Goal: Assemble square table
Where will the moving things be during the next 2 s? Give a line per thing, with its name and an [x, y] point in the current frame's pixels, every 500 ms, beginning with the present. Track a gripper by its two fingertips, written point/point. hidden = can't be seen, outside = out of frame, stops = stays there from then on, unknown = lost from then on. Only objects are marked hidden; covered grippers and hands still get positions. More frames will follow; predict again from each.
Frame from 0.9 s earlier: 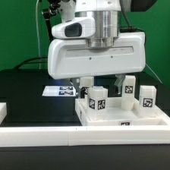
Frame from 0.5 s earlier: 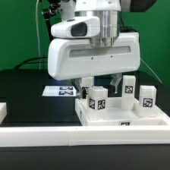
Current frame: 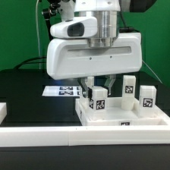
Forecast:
gripper: [91, 97]/[103, 95] [89, 96]/[103, 96] [84, 95]/[97, 97] [82, 87]/[110, 91] [88, 77]/[116, 80]

